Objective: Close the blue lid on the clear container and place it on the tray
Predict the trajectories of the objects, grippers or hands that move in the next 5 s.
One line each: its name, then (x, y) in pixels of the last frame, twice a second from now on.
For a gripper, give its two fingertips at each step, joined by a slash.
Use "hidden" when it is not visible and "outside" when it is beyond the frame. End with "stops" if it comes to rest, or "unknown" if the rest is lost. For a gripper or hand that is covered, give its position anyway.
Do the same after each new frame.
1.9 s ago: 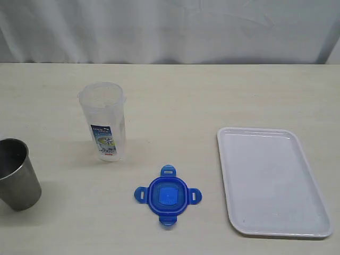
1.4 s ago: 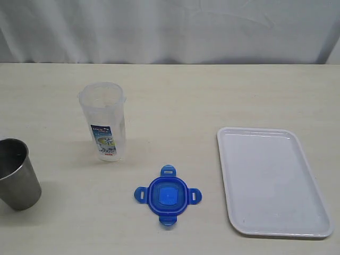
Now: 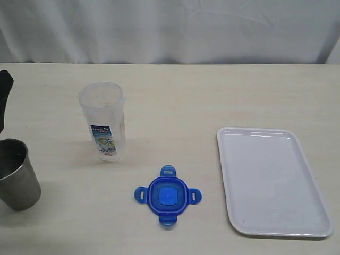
steel cup: (15, 174) (15, 174) (15, 174) (15, 174) (15, 174) (15, 174) (15, 174) (17, 172) (20, 166) (23, 160) (22, 162)
robot's left gripper: outside/(6, 76) outside/(25, 133) outside/(17, 137) outside/(19, 149) outside/(33, 157) outside/(36, 164) outside/(42, 168) outside/(47, 178) (4, 168)/(52, 175) (11, 147)/(57, 155) (7, 161)/(54, 169)

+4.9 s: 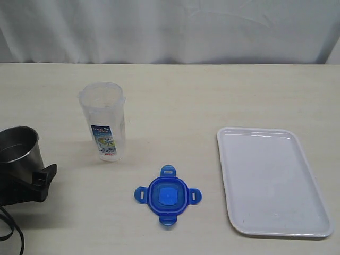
steel cup: (22, 163) (21, 162) (21, 162) (21, 162) (22, 162) (23, 162) (30, 158) (30, 131) (36, 90) (45, 70) (58, 71)
robot's left gripper: (9, 160)/(55, 168) (5, 161)/(52, 168) (5, 161)/(52, 168) (6, 161)/(53, 168) (6, 161)/(53, 168) (16, 162)/(49, 168) (29, 164)/(60, 172) (26, 134)/(58, 140) (27, 92)/(59, 102) (35, 69)/(64, 89) (51, 69)/(78, 92)

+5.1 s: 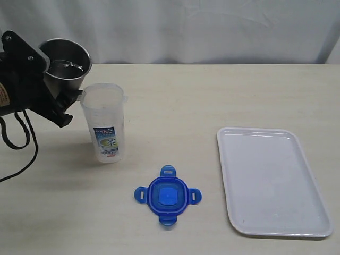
steel cup: (61, 72) (65, 72) (65, 71) (66, 71) (67, 71) (67, 70) (67, 70) (68, 69) (69, 69) (67, 68) (64, 67)
robot's left gripper: (53, 70)/(79, 94) (56, 67)/(79, 96) (57, 64)/(78, 95) (57, 62)/(77, 94) (57, 62)/(77, 93) (59, 59)/(77, 93) (59, 59)/(77, 92) (60, 57)/(77, 92) (62, 54)/(78, 89) (63, 52)/(79, 88) (59, 52)/(76, 87)

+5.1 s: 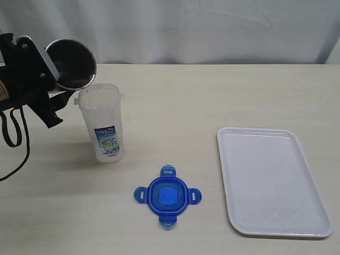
steel cup: (64, 66) (52, 56) (45, 53) (41, 74) (49, 84) stops
robot's left gripper: (55, 55)/(73, 89) (46, 58)/(75, 80) (33, 59)/(65, 66) (36, 79)/(62, 82) (45, 87)/(69, 90) (46, 86)/(70, 89) (45, 86)/(68, 87) (45, 86)/(70, 88) (41, 90)/(73, 92) (43, 94)/(76, 99) (38, 100)/(72, 106)

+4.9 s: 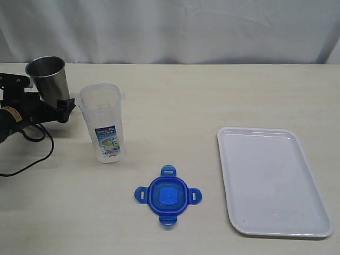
robot's left gripper: (40, 97)/(73, 103) (24, 104)/(61, 107) (24, 77)/(60, 88) (29, 58)/(60, 61) (41, 43)/(65, 52) (40, 29)/(46, 27) (48, 35)/(48, 35) outside outside outside outside

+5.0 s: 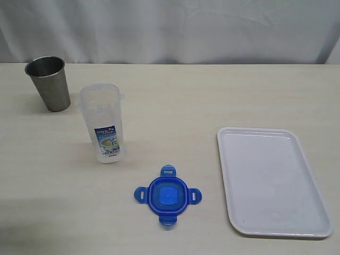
robot's left gripper: outside (61, 203)/(90, 211) (99, 206)/(127, 211) (122, 200)/(148, 202) (128, 196)/(153, 200) (135, 195)/(158, 204) (137, 179)/(152, 194) (162, 169)/(170, 197) (189, 113)/(198, 142) (230, 58)/(244, 74) (221, 139)/(221, 142)

